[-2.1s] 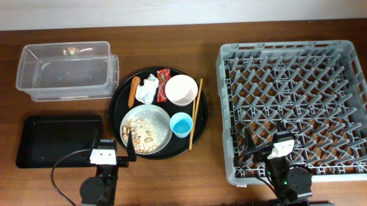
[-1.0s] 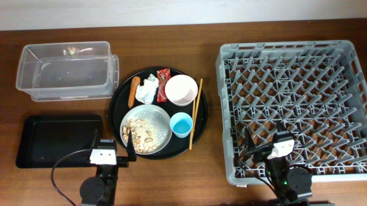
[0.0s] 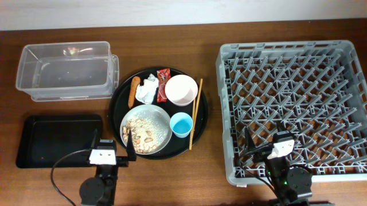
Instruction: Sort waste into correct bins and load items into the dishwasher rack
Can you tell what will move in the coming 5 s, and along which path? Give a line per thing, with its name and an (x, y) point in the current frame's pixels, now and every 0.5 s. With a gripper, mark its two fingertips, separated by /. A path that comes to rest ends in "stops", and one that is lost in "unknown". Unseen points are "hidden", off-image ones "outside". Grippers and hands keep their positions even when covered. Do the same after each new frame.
blue cup: (181, 125) (181, 125) (181, 125) (178, 123) (175, 116) (178, 106) (177, 100) (248, 115) (300, 137) (304, 144) (304, 144)
robot's left gripper: (97, 130)/(129, 131) (96, 122)/(131, 127) (134, 97)/(158, 104) (167, 122)/(176, 124) (154, 96)/(154, 96) (170, 102)/(170, 102) (169, 104)/(172, 100) (159, 103)/(164, 97) (154, 108)/(164, 103) (148, 106)/(163, 103) (118, 104)/(143, 101)
robot's right gripper: (247, 128)/(276, 122) (246, 134)/(275, 122) (231, 118)/(255, 110) (235, 117)/(261, 121) (226, 111)/(247, 110) (189, 115)/(197, 100) (185, 112)/(189, 101) (249, 111)/(260, 109) (308, 141)/(322, 151) (284, 103)/(306, 113) (201, 92)/(217, 89)

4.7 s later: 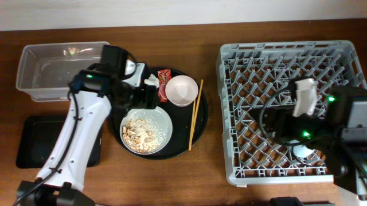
pale pink bowl: (181, 90) (181, 90) (185, 85) hidden (294, 101) (299, 82) (295, 72) (291, 74) (286, 77) (271, 89) (267, 93)
robot's left gripper: (137, 101)/(159, 101) (92, 107)/(126, 100) stops
robot's right gripper: (251, 111)/(269, 109) (192, 85)/(205, 85) (195, 93)/(195, 93) (299, 75)/(300, 75) (301, 80)/(313, 85) (303, 105)/(303, 105) (309, 72)/(309, 72) (300, 74)/(301, 74) (301, 76)/(301, 76) (265, 87)/(281, 79) (191, 105)/(196, 104)

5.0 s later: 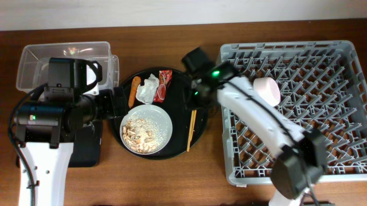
wooden chopstick: (196, 110) (197, 110) (227, 96) (231, 111) (234, 126) stops
wooden chopstick: (192, 121) (192, 121) (192, 121) (192, 121) (192, 121) (229, 102) (240, 106) (234, 121) stops
robot's left gripper: (91, 106)/(125, 100) (91, 106)/(125, 100) (91, 106)/(125, 100) (91, 106)/(125, 100) (91, 106)/(125, 100) (91, 106)/(125, 100) (91, 106)/(125, 100) (91, 106)/(125, 100) (91, 106)/(125, 100) (91, 106)/(125, 100) (122, 81)/(151, 78)
robot's right gripper: (191, 105)/(196, 104) (196, 109)/(197, 109) (225, 85)/(225, 85) (192, 96)/(207, 93) (189, 115)/(196, 116) (198, 98)/(199, 98) (231, 90)/(247, 88) (251, 123)/(287, 111) (253, 126)/(282, 123) (247, 128)/(274, 123) (247, 128)/(274, 123)

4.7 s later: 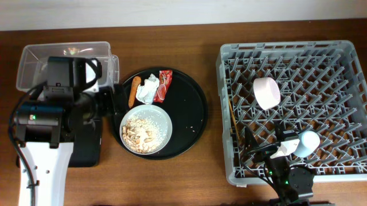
crumpled white napkin: (147, 89) (147, 89) (147, 89) hidden hidden hidden (128, 79) (120, 73) (106, 64) (92, 69) hidden
robot's left gripper: (92, 104)/(125, 97) (148, 85)/(168, 85) (149, 89)/(149, 89) (84, 59)/(89, 57) (132, 70)/(155, 70) (125, 75)/(142, 75) (139, 81)/(139, 81) (131, 85)/(144, 85) (136, 86)/(136, 86) (80, 69)/(102, 62) (143, 78)/(166, 80)

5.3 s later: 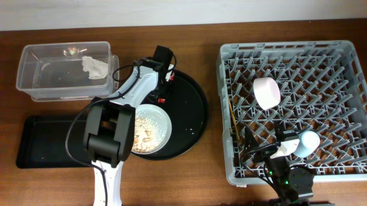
red wrapper: (165, 87) (110, 72) (100, 70) stops
carrot: hidden (143, 88) (143, 88) (142, 89) (113, 116) (84, 142) hidden (82, 142) (82, 142) (85, 149) (85, 147)
grey plate: (146, 129) (143, 128) (142, 128) (144, 129) (145, 129) (145, 130) (145, 130) (143, 125) (114, 121) (76, 128) (69, 124)
rice and food scraps: (140, 135) (137, 133) (136, 132) (137, 133) (138, 134) (138, 134) (138, 134) (135, 129) (109, 126) (75, 139) (69, 148)
robot's left gripper: (162, 94)/(166, 95) (89, 63)/(91, 62) (134, 77)/(149, 79) (141, 89)/(144, 90) (101, 93)/(105, 92) (85, 145)/(96, 132) (160, 120)/(174, 123) (169, 127)/(169, 127) (142, 114)/(142, 114) (96, 107)/(96, 107) (71, 108)/(71, 108)

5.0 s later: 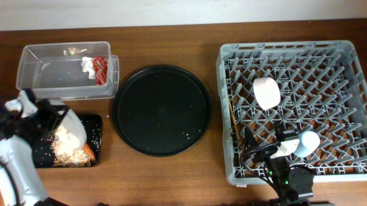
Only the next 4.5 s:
grey plate: (69, 124) (76, 115) (84, 105) (148, 92) (231, 81) (238, 81) stops
robot's left gripper: (71, 108)/(71, 108) (47, 116)/(47, 116) (51, 119)/(51, 119) (196, 69)/(196, 69) (228, 79)/(238, 80) (150, 98)/(177, 99) (80, 108)/(119, 109) (99, 130)/(131, 131) stops

